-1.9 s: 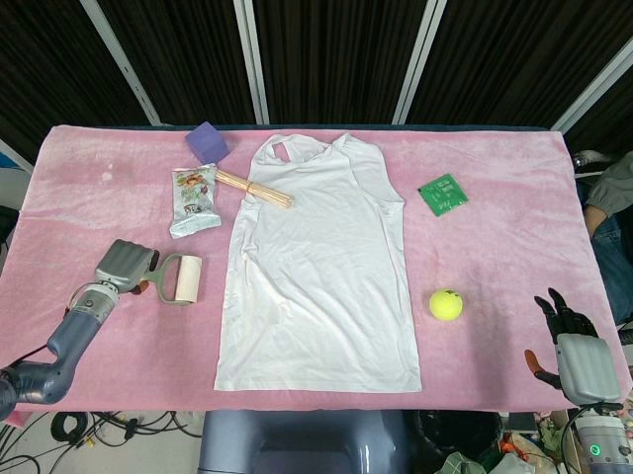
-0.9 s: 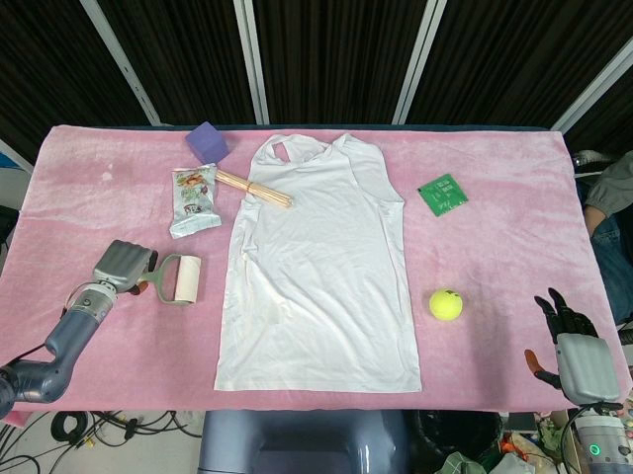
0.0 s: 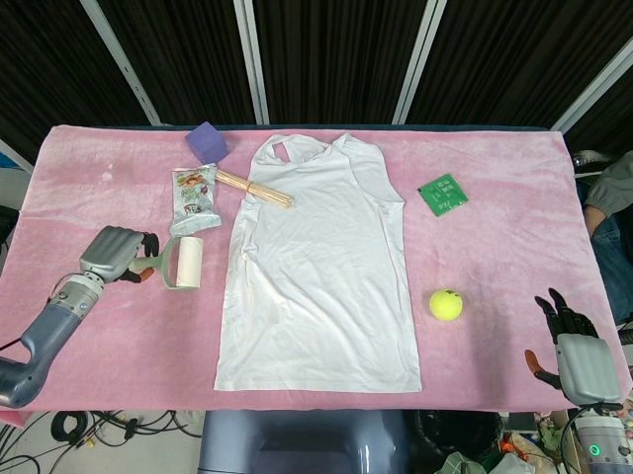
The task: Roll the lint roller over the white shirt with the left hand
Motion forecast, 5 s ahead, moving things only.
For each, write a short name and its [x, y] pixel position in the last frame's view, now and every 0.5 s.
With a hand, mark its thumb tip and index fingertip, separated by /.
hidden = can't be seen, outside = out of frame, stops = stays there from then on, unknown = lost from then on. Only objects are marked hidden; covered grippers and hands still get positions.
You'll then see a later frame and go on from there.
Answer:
green-handled lint roller: [166, 263] [199, 263] [215, 267] [227, 268] [245, 268] [267, 265] [285, 264] [303, 265] [303, 267] [258, 267] [227, 267]
left robot hand: [152, 269]/[154, 255] [182, 267]/[187, 253] [197, 268]/[202, 256] [207, 267]/[212, 257] [228, 270]/[232, 258] [250, 266]/[255, 255] [269, 266]/[277, 254] [288, 267]/[297, 255] [289, 268]/[298, 257] [244, 267]/[252, 254] [210, 267]/[219, 254]

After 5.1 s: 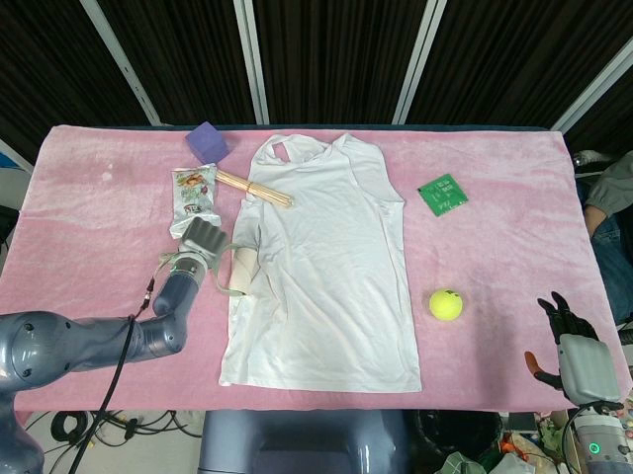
green-handled lint roller: [222, 267] [243, 268] [280, 269] [301, 271] [306, 272] [266, 265] [226, 270] [207, 268] [186, 253] [167, 264] [159, 273]
left robot hand: [205, 267]/[214, 254] [228, 267]/[238, 254] [266, 268]/[276, 256] [289, 270]/[297, 257] [294, 271]/[302, 259] [257, 264]/[265, 252] [216, 273]/[224, 260] [196, 269]/[205, 256] [169, 261]/[178, 248] [149, 269]/[157, 256] [140, 276]/[149, 255]

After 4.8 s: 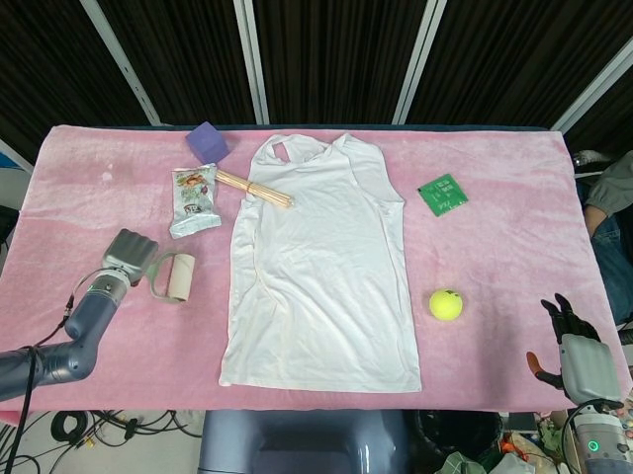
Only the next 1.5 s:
left robot hand: [141, 274]/[149, 260] [137, 280]/[149, 247] [125, 276]/[133, 232] [74, 328]/[70, 282]
right robot hand: [530, 353]/[542, 300] [530, 353]/[542, 300] [529, 349]/[539, 295] [533, 341]/[537, 287]

